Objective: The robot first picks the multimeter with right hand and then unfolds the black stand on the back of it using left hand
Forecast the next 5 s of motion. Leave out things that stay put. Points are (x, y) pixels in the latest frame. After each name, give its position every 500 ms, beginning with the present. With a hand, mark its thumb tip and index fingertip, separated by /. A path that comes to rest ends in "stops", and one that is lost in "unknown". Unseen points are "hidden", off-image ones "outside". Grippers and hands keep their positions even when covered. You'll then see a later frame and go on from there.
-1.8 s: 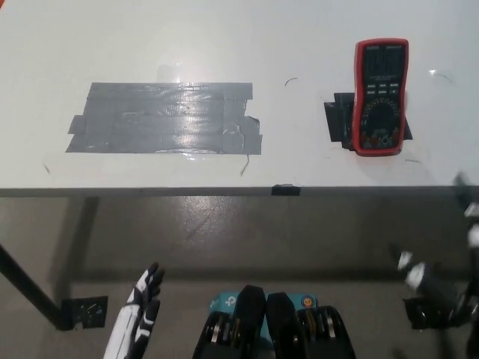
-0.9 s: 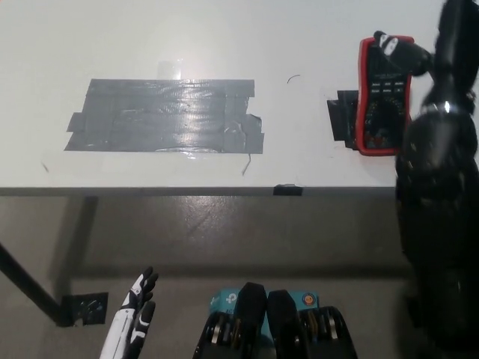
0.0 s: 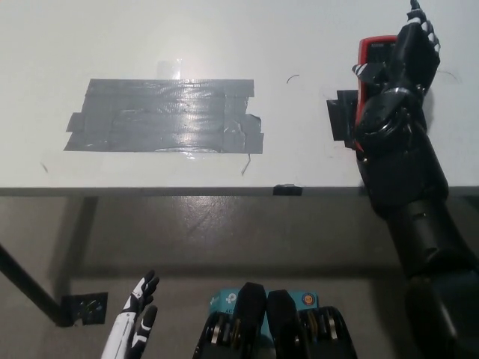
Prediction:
red multimeter with black stand: (384, 96) (384, 96) (384, 96) (384, 96) (386, 96) (389, 97) (386, 101) (375, 104) (368, 97) (389, 103) (375, 115)
left robot hand: (153, 307)/(153, 271) (162, 308)/(155, 272) (167, 307)/(156, 271) (171, 306)/(156, 269) (171, 304)/(156, 268) (170, 298)/(157, 261) (168, 292)/(157, 255) (165, 290)/(158, 254) (168, 288)/(162, 251) (178, 275)/(174, 220) (189, 249)/(190, 151)
right robot hand: (354, 69)/(414, 1) (352, 70)/(415, 7) (350, 71)/(411, 12) (349, 71)/(409, 16) (356, 65)/(414, 17) (376, 55)/(432, 34) (392, 54)/(434, 58) (395, 58)/(421, 76) (400, 54)/(413, 79) (432, 62)/(421, 81) (426, 66)/(405, 70)

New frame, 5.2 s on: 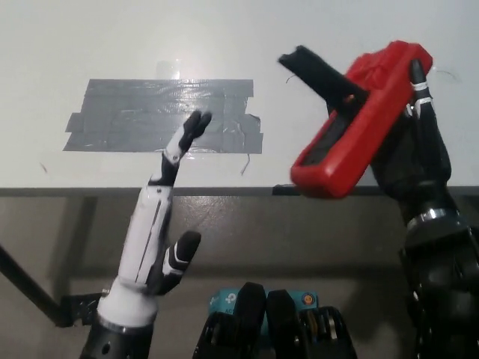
red multimeter with black stand: (361, 120) (342, 150) (339, 169) (346, 179) (350, 185) (358, 183) (391, 188) (408, 178) (406, 168) (409, 161) (407, 155)
left robot hand: (195, 235)/(197, 113) (202, 257)/(204, 68) (204, 302)/(199, 58) (232, 288)/(222, 64) (249, 305)/(245, 78) (202, 352)/(233, 141) (243, 358)/(272, 155) (251, 358)/(237, 159) (258, 358)/(269, 209) (301, 358)/(332, 267) (302, 358)/(325, 288)
right robot hand: (415, 63)/(391, 58) (405, 73)/(360, 33) (399, 93)/(351, 54) (411, 98)/(356, 49) (418, 102)/(358, 46) (421, 99)/(364, 46) (473, 103)/(406, 35) (478, 86)/(439, 10) (478, 81)/(434, 7) (478, 76)/(435, 5) (478, 74)/(431, 6)

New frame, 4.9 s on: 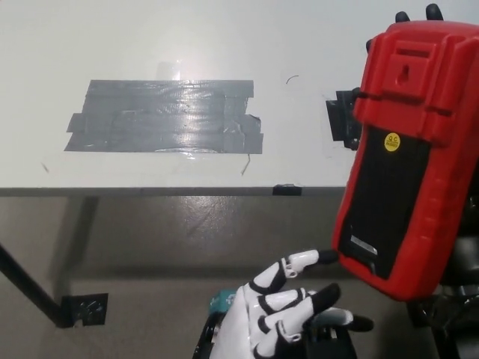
red multimeter with black stand: (408, 159) (402, 138) (393, 103) (424, 67) (416, 53) (391, 54) (385, 57) (387, 85) (386, 117) (385, 126) (385, 126)
left robot hand: (311, 358)/(336, 289) (266, 358)/(280, 285) (232, 358)/(240, 280) (200, 358)/(195, 270) (182, 352)/(163, 259) (167, 338)/(145, 252) (151, 328)/(129, 246) (143, 322)/(120, 241) (141, 321)/(117, 239) (144, 325)/(120, 244) (151, 326)/(127, 245)
right robot hand: (478, 76)/(433, 7) (478, 64)/(427, 4) (432, 34)/(404, 19) (444, 10)/(444, 5) (410, 0)/(443, 0) (363, 11)/(411, 0) (346, 23)/(393, 0) (344, 61)/(384, 18) (344, 100)/(374, 47) (336, 103)/(364, 44) (326, 61)/(375, 14)

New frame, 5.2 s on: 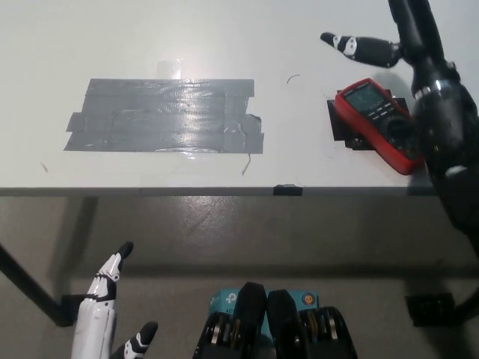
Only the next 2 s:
left robot hand: (154, 325)/(130, 244) (168, 310)/(147, 231) (182, 281)/(165, 209) (177, 274)/(164, 212) (157, 296)/(149, 251)
right robot hand: (323, 37)/(385, 0) (332, 50)/(419, 0) (353, 181)/(426, 76) (332, 245)/(369, 177) (312, 292)/(342, 221)

